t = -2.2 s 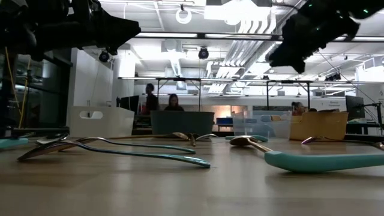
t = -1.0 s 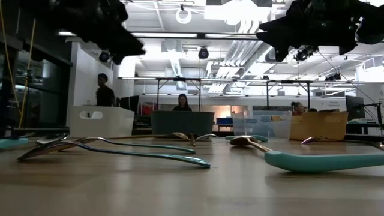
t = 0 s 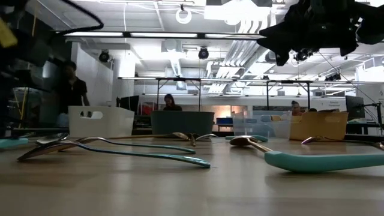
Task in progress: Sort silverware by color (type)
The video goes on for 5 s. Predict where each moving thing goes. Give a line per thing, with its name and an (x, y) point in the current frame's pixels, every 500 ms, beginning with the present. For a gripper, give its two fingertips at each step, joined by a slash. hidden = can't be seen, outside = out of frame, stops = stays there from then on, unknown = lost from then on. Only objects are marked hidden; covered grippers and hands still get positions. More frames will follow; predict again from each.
iridescent spoon: hidden hidden hidden hidden (137, 45) (147, 40) (136, 60) (122, 84) (110, 106) hidden hidden
robot's left gripper: outside outside outside (62, 63)/(62, 62) (155, 41)/(155, 41) (152, 30)/(152, 30) (155, 53)/(155, 53) (116, 88)/(116, 88) (109, 109)/(110, 109) (109, 112)/(109, 112) (109, 106)/(113, 107)
robot's right gripper: (259, 34)/(256, 41) (260, 42)/(257, 50) (260, 43)/(257, 50) (260, 43)/(257, 50) (258, 41)/(256, 48) (256, 32)/(253, 38) stops

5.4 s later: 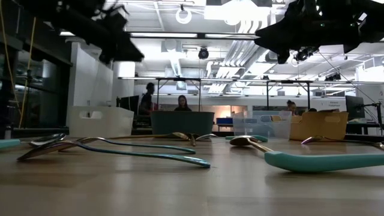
robot's left gripper: (141, 61)/(144, 57) (139, 44)/(139, 39) stops
robot's right gripper: (255, 35)/(253, 42) (255, 35)/(253, 42) (255, 35)/(253, 42) (255, 35)/(253, 42) (255, 35)/(253, 42) (255, 35)/(253, 42) (246, 79)/(248, 86) (243, 110)/(252, 114) (245, 139)/(257, 139) (245, 150)/(258, 150) (251, 151)/(252, 151)

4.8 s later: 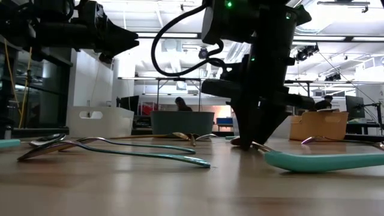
gold spoon: (253, 144) (266, 145) (271, 97) (237, 60) (215, 55) (199, 58) (185, 89) (179, 107) hidden hidden hidden
robot's right gripper: (248, 151)/(256, 151) (246, 145)/(247, 145) (261, 87)/(262, 87) (223, 49)/(223, 49) (216, 34)/(216, 34) (197, 48)/(198, 48) (177, 88)/(178, 88) (176, 107)/(176, 107) (176, 105)/(178, 105) (201, 100)/(201, 101) (210, 67)/(211, 68)

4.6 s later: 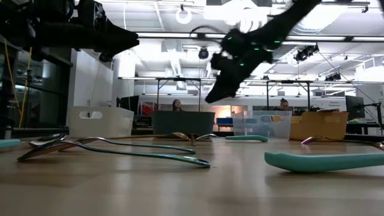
gold spoon: (193, 139) (193, 139) (193, 139) (193, 139) (193, 139) (193, 139) (193, 139) (193, 139) (193, 139) (193, 139) (203, 136)
robot's right gripper: (206, 100)/(206, 102) (209, 62)/(211, 63) (209, 61)/(210, 62) (205, 52)/(207, 56) (199, 81)/(203, 84) (188, 124)/(193, 124) (197, 135)/(203, 136) (190, 132)/(195, 132) (185, 132)/(190, 133) (189, 140)/(195, 141) (193, 141)/(194, 141)

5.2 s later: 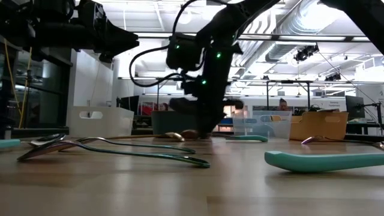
gold spoon: (209, 135) (211, 109) (212, 83) (212, 67) (211, 64) (202, 68) (183, 81) (181, 100) (180, 103) hidden hidden
teal-handled fork: (233, 138) (240, 138) (248, 138) (253, 139) stops
robot's right gripper: (202, 136)/(204, 135) (252, 135)/(253, 134) (216, 92)/(216, 92) (206, 62)/(206, 62) (205, 61)/(206, 62) (197, 49)/(197, 50) (180, 78)/(181, 78) (182, 102)/(182, 102) (182, 106)/(183, 106) (183, 107)/(184, 107) (185, 104)/(188, 104)

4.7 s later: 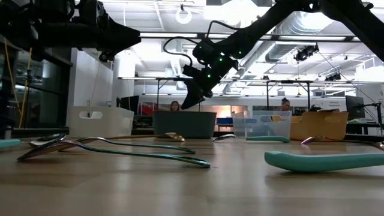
gold spoon: (148, 136) (148, 136) (148, 136) (148, 136) (148, 136) (148, 136) (148, 136) (148, 136) (147, 135) (149, 128) (156, 105)
robot's left gripper: (142, 40)/(141, 34) (142, 40)/(141, 35) (141, 46)/(141, 41) (152, 70)/(153, 66) (154, 110)/(153, 109) (154, 136)/(151, 136) (153, 140)/(151, 140) (153, 140)/(150, 140) (151, 140)/(151, 140) (155, 129)/(155, 129) (162, 111)/(162, 111)
robot's right gripper: (183, 107)/(184, 107) (194, 97)/(197, 98) (213, 103)/(214, 106) (229, 57)/(230, 61) (233, 56)/(233, 60) (232, 61)/(233, 65) stops

